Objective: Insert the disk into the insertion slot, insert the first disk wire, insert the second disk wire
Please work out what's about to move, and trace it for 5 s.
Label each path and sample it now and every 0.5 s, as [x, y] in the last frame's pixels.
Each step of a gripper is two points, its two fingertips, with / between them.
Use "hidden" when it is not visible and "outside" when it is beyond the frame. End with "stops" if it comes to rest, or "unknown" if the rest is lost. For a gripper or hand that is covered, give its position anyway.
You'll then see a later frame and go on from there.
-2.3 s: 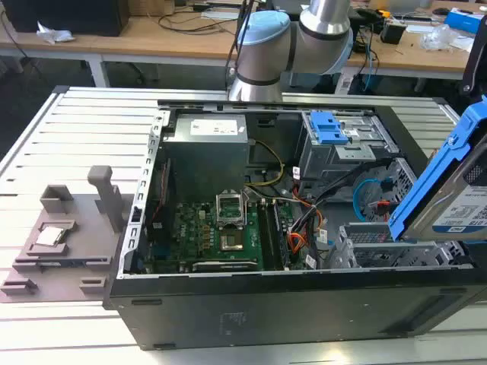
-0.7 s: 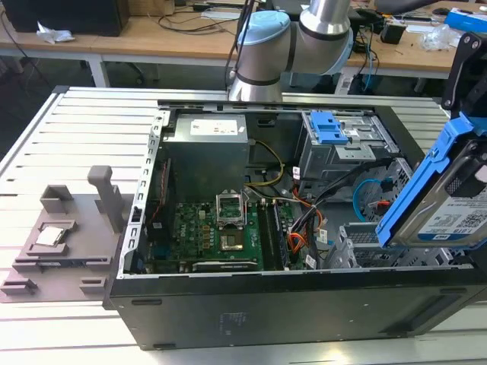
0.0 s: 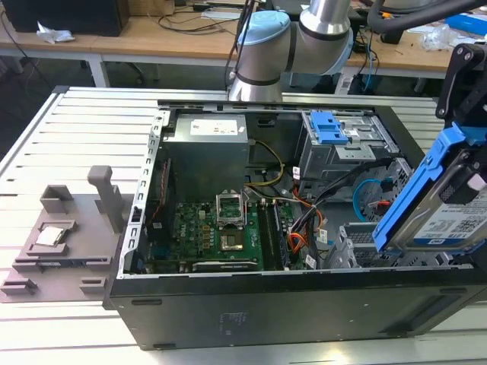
hard disk in blue caddy: [454, 194] [452, 196] [448, 196] [443, 190] [438, 185] [433, 179] [431, 182] [429, 185] [428, 188] [422, 187] [417, 189]
gripper: [437, 175]/[452, 197] [435, 177]/[450, 199] [433, 181]/[447, 203] [425, 173]/[438, 194] [419, 165]/[432, 185] [415, 162]/[427, 181] [414, 165]/[425, 184] [411, 168]/[423, 187] [410, 170]/[421, 189] [404, 169]/[415, 188] [398, 170]/[409, 189]

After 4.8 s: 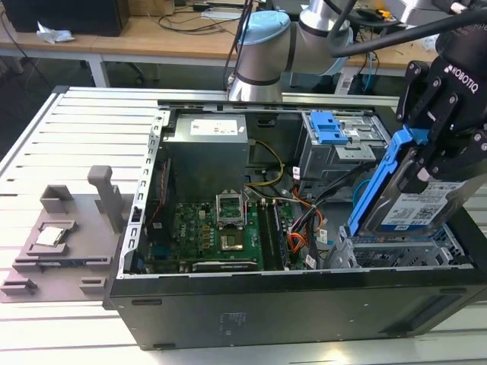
hard disk in blue caddy: [419, 186] [414, 192] [410, 198] [407, 204] [403, 210] [403, 212] [389, 233] [376, 254] stops
gripper: [400, 169]/[410, 188] [397, 173]/[407, 191] [391, 182]/[400, 200] [387, 188]/[396, 206] [384, 193]/[393, 211] [383, 194]/[392, 212] [383, 193]/[392, 213] [382, 192]/[393, 215] [386, 201]/[388, 206] stops

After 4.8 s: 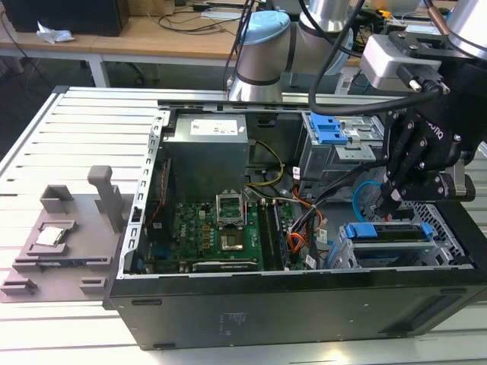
gripper: [387, 203]/[387, 204] [387, 203]/[387, 204] [394, 204]/[395, 204] [399, 204]/[400, 205] [398, 207]/[398, 208] [396, 209]/[396, 209] [395, 212]/[395, 212] stops

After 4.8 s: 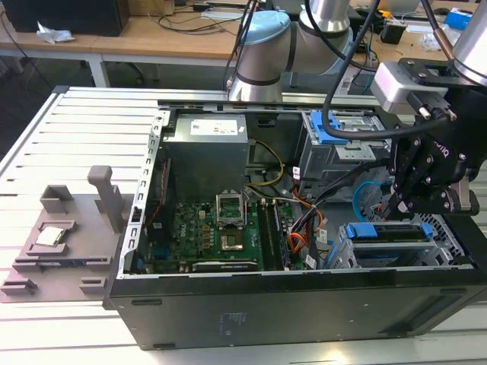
gripper: [393, 213]/[394, 214] [396, 213]/[396, 214] [403, 213]/[403, 213] [408, 213]/[409, 213] [409, 213]/[409, 213] [411, 210]/[412, 210] [411, 208]/[411, 208] [410, 206]/[412, 210] [407, 199]/[416, 216] [404, 194]/[413, 211] [403, 194]/[412, 210]

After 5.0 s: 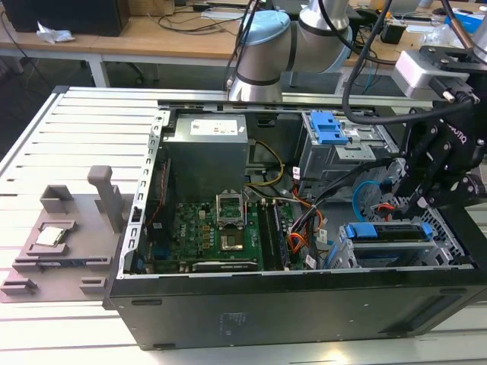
gripper: [403, 194]/[412, 210] [402, 195]/[410, 212] [400, 197]/[409, 214] [399, 200]/[407, 216] [399, 200]/[407, 216] [399, 200]/[407, 216] [402, 207]/[403, 210] [402, 207]/[403, 211] [404, 212]/[406, 216] [406, 216]/[408, 220] [406, 217]/[408, 221]

